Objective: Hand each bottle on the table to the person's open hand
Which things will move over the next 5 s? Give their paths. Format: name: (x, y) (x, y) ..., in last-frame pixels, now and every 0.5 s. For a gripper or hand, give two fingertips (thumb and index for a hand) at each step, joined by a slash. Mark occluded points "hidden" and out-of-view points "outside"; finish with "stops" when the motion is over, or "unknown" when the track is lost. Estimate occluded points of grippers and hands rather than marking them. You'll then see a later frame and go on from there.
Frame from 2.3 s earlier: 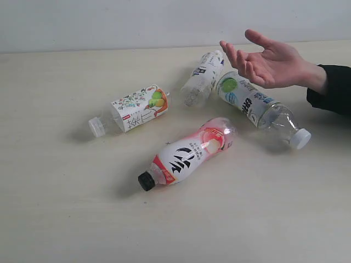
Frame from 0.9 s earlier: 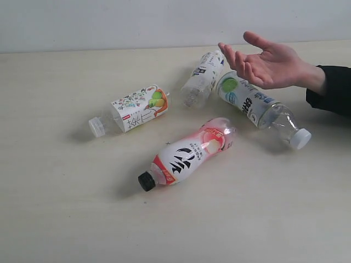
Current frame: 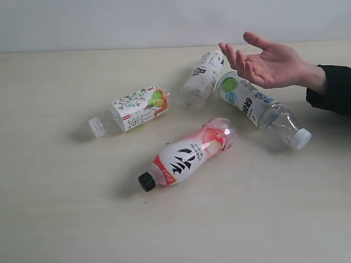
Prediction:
clear bottle with lime label: (261, 108) (261, 108) (261, 108) (261, 108) (261, 108) (261, 108) (261, 108) (261, 108) (266, 110) (277, 110) (286, 100)
person's hand: (245, 35)/(220, 44) (246, 34)/(221, 42) (247, 33)/(223, 41) (252, 30)/(225, 38) (254, 28)/(227, 35) (254, 28)/(229, 35) (255, 26)/(230, 33) (256, 25)/(231, 31) (256, 25)/(231, 30) (256, 26)/(232, 30) (254, 32)/(229, 37)
robot's right gripper: outside outside (171, 61)/(171, 61) (208, 1)/(208, 1) (349, 33)/(350, 33) (286, 93)/(308, 78) (256, 116)/(285, 95) (255, 118)/(284, 94) (255, 128)/(282, 104) (274, 128)/(298, 104) (305, 142)/(334, 117)

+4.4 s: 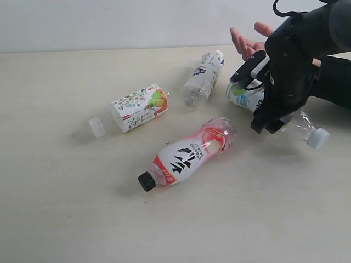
clear bottle with lime label: (275, 112) (284, 102) (294, 91) (284, 83) (269, 76) (264, 79) (260, 82) hidden hidden hidden hidden
person's hand: (256, 25)/(233, 29) (255, 31)/(230, 36) (253, 37)/(227, 42) (255, 46)/(226, 51) (257, 56)/(225, 60) (261, 63)/(225, 65) (267, 67)/(223, 68) outside outside outside outside
robot's right gripper: (271, 130)/(294, 107) (303, 136)/(330, 110) (287, 127)/(322, 108) (281, 70)/(320, 51) (253, 89)/(287, 75) (255, 92)/(289, 77) (248, 93)/(294, 74) (264, 47)/(293, 35) (299, 97)/(300, 97) (347, 80)/(347, 80) outside

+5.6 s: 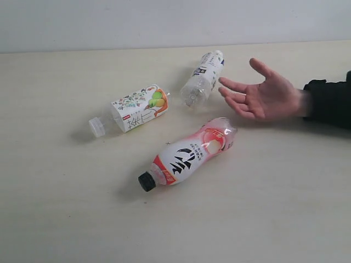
pink bottle with black cap: (189, 153) (189, 153) (189, 153) (189, 153) (189, 153) (213, 120) (237, 87) (261, 54) (269, 72) (273, 86) (273, 92)
robot's right gripper: (348, 82)/(348, 82) (293, 137)/(297, 134) (267, 135)/(279, 115) (227, 132)/(214, 95) (208, 148)/(186, 114) (201, 163)/(186, 136) (202, 141)/(199, 111) (248, 66)/(272, 47) (246, 81)/(272, 74) (261, 90)/(288, 82) (257, 94)/(283, 86)

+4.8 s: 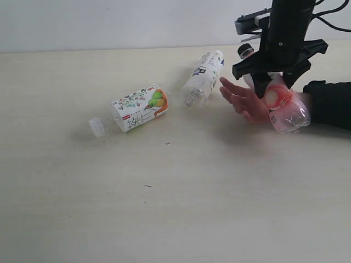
pink bottle with black cap: (274, 91) (270, 93) (262, 93) (256, 89) hidden hidden hidden hidden hidden hidden hidden
person's hand: (255, 66)/(221, 79) (256, 66)/(223, 79) (259, 65)/(224, 77) (257, 58)/(224, 77) outside outside outside outside outside outside outside
robot's right gripper: (259, 96)/(286, 88) (255, 98)/(281, 90) (244, 96)/(278, 87) (244, 79)/(282, 69) (321, 12)/(323, 11) outside outside outside outside stops

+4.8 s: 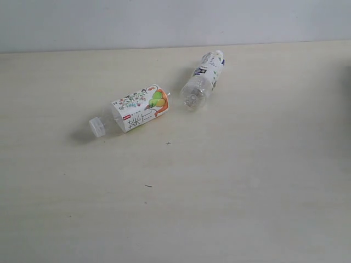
clear bottle with white and navy label: (203, 79) (203, 79) (203, 79) (203, 79) (203, 79) (203, 79) (203, 79) (203, 79) (203, 74) (210, 49) (243, 31)
person's hand: outside outside outside (243, 72)/(207, 94) (240, 78)/(204, 102) (238, 86)/(201, 111) (241, 86)/(204, 107) (243, 85)/(205, 104) (243, 84)/(206, 102) (242, 85)/(207, 101) (242, 85)/(207, 100)
robot's right gripper: outside outside outside outside outside (284, 24)/(291, 21) (191, 50)/(223, 57) (190, 65)/(222, 73) (193, 73)/(219, 79) (191, 32)/(220, 38) (224, 19)/(259, 14)

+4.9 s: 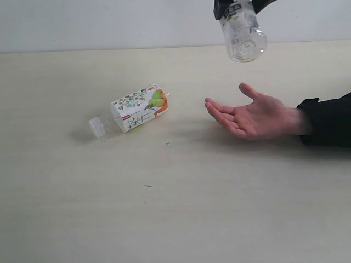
clear bottle with white and navy label: (239, 23) (255, 62) (255, 89) (254, 117) (251, 116) (265, 68) hidden hidden hidden hidden hidden
person's hand: (242, 85)/(207, 100) (242, 86)/(208, 99) (245, 87)/(209, 101) (248, 88)/(210, 102) (249, 91)/(213, 98) (275, 40)/(238, 49) outside outside outside outside (250, 59)/(216, 67)
robot's right gripper: (218, 17)/(252, 13) (229, 62)/(263, 55) (235, 105)/(267, 98) (232, 112)/(263, 105) (225, 114)/(267, 105) (248, 70)/(298, 54) outside stops

